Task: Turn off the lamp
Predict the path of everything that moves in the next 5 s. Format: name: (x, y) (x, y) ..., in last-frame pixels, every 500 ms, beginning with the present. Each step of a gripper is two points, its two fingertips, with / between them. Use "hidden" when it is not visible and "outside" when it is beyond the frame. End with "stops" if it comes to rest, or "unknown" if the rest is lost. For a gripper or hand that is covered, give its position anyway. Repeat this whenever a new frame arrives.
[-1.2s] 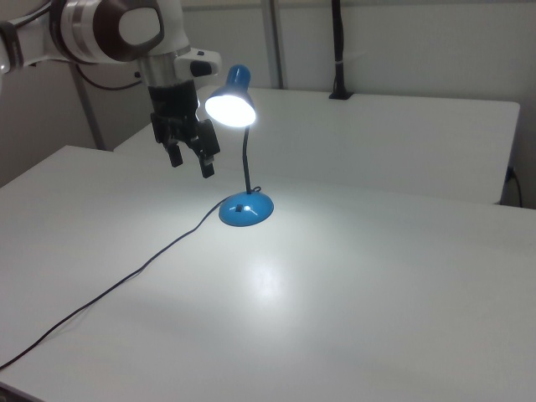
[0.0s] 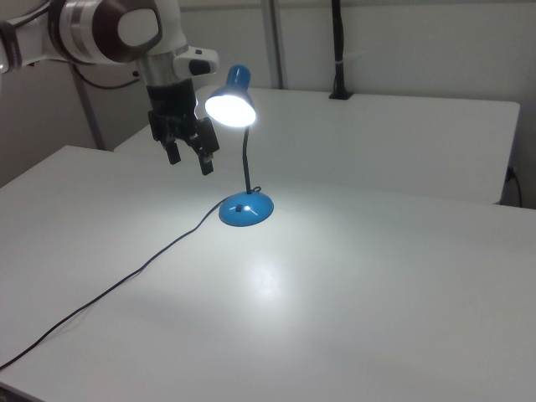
gripper: (208, 173)/(179, 163) (211, 178)/(183, 170) (216, 180)/(215, 180) (225, 193)/(224, 193) (238, 205)/(238, 205) (247, 208)/(247, 208) (240, 208)/(239, 208) (239, 210)/(238, 210) (238, 211)/(238, 211) (238, 213)/(237, 213) (233, 228)/(231, 228)

